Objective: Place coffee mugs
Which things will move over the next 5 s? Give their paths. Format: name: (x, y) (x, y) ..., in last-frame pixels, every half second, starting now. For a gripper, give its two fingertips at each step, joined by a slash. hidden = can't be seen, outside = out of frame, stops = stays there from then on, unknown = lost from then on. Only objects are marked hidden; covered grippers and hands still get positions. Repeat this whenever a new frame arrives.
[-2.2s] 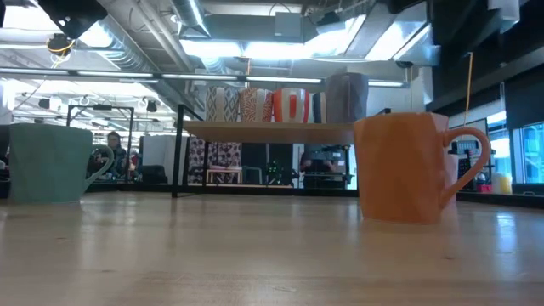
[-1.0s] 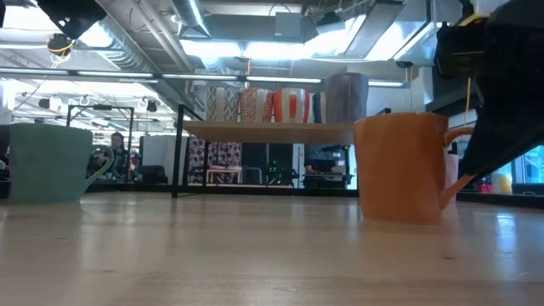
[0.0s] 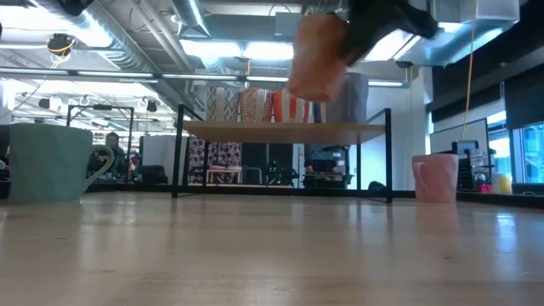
orange faceted mug: (321, 58) (301, 61) (304, 80) (301, 88) (298, 96) stops
right gripper: (342, 59)/(348, 65) (311, 58)/(319, 63) (308, 77)/(317, 80) (302, 87)/(314, 90) (295, 97)/(311, 100) (306, 66)/(328, 69) (321, 24)/(349, 29) (412, 72)/(442, 67) (454, 120)/(478, 122) (444, 150)/(466, 155) (447, 166)/(465, 168)

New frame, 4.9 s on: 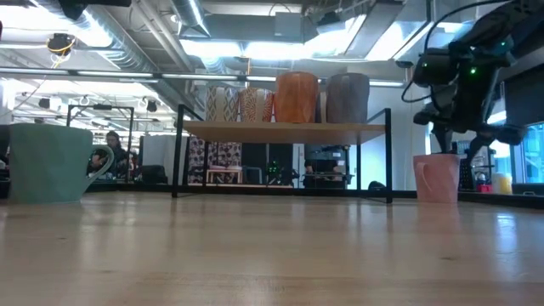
pink faceted mug: (437, 178) (439, 178) (463, 170) (432, 161) (401, 152) (365, 148) (320, 161) (316, 167) stops
right gripper: (446, 164)/(466, 167) (452, 173)/(464, 174) (484, 159)/(492, 162) (445, 145)/(452, 148) (405, 132)/(412, 134) (364, 124)/(372, 127) (328, 140)/(341, 145) (325, 131)/(349, 138) (322, 63)/(350, 73) (329, 55)/(360, 66) (329, 132)/(361, 142)
left gripper: (128, 4)/(130, 3) (128, 4)/(130, 3) (128, 4)/(130, 3) (126, 5)/(128, 3) (124, 6)/(126, 4) (122, 7)/(124, 5) (120, 6)/(121, 4) (118, 4)/(119, 2) stops

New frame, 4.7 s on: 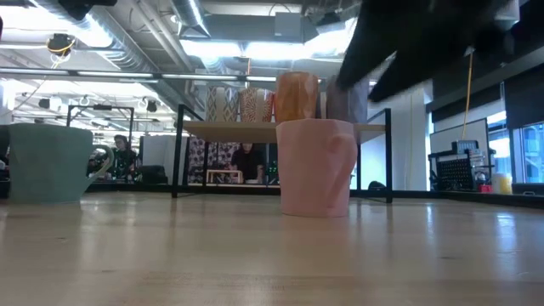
pink faceted mug: (316, 167) (316, 167) (292, 163) (256, 98) (240, 70) (250, 90) (253, 97) stops
right gripper: (338, 87)/(371, 99) (322, 162)/(355, 171) (309, 165)/(330, 162) (267, 94)/(281, 94) (244, 63)/(255, 65) (250, 87)/(260, 88) (250, 90)/(261, 91) (243, 72)/(261, 76) (236, 54)/(260, 60) (224, 51)/(248, 60) (207, 58)/(230, 71)
left gripper: (115, 3)/(116, 2) (115, 3)/(116, 2) (115, 3)/(116, 2) (115, 3)/(116, 2) (115, 3)/(116, 2) (115, 3)/(116, 2) (109, 6)/(115, 5) (96, 14)/(112, 11) (82, 21)/(109, 18) (63, 64)/(86, 63) (40, 131)/(49, 132)

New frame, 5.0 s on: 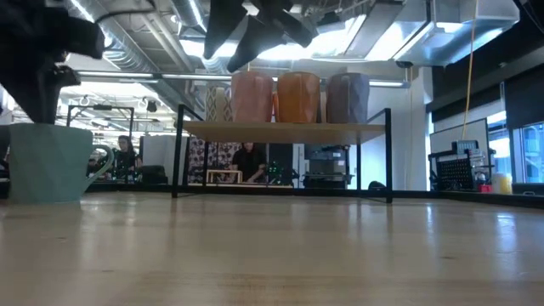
green faceted mug: (55, 163) (64, 155) (81, 152) (106, 156) (110, 156) (110, 156) (118, 155) (145, 105) (187, 71) (209, 76) (214, 88)
right gripper: (207, 58)/(230, 71) (200, 68)/(225, 84) (192, 82)/(222, 101) (181, 104)/(216, 125) (158, 129)/(190, 139) (144, 138)/(170, 146) (150, 139)/(164, 144) (165, 88)/(180, 93) (193, 55)/(207, 59) (209, 64)/(221, 67) (211, 78)/(222, 81)
left gripper: (40, 131)/(49, 132) (39, 128)/(50, 127) (41, 129)/(54, 126) (45, 136)/(63, 130) (48, 136)/(69, 130) (49, 136)/(71, 130) (59, 124)/(85, 119) outside outside outside outside

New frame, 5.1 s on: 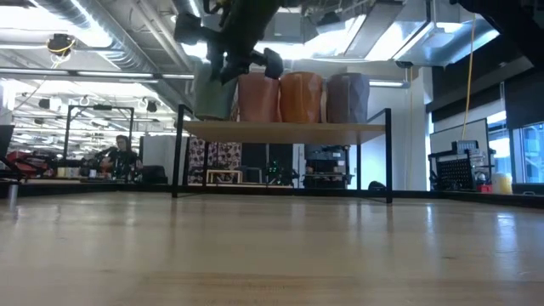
right gripper: (212, 81)/(223, 84) (210, 87)/(220, 90) (209, 79)/(221, 84) (207, 72)/(223, 78) (201, 44)/(217, 54) (192, 10)/(208, 25) outside outside (411, 11)/(414, 13) (428, 35)/(430, 38) (433, 47)/(435, 49)
left gripper: outside outside outside outside outside outside outside (146, 3)/(149, 1) (148, 11)/(149, 9) (138, 27)/(140, 24) (133, 42)/(134, 39)

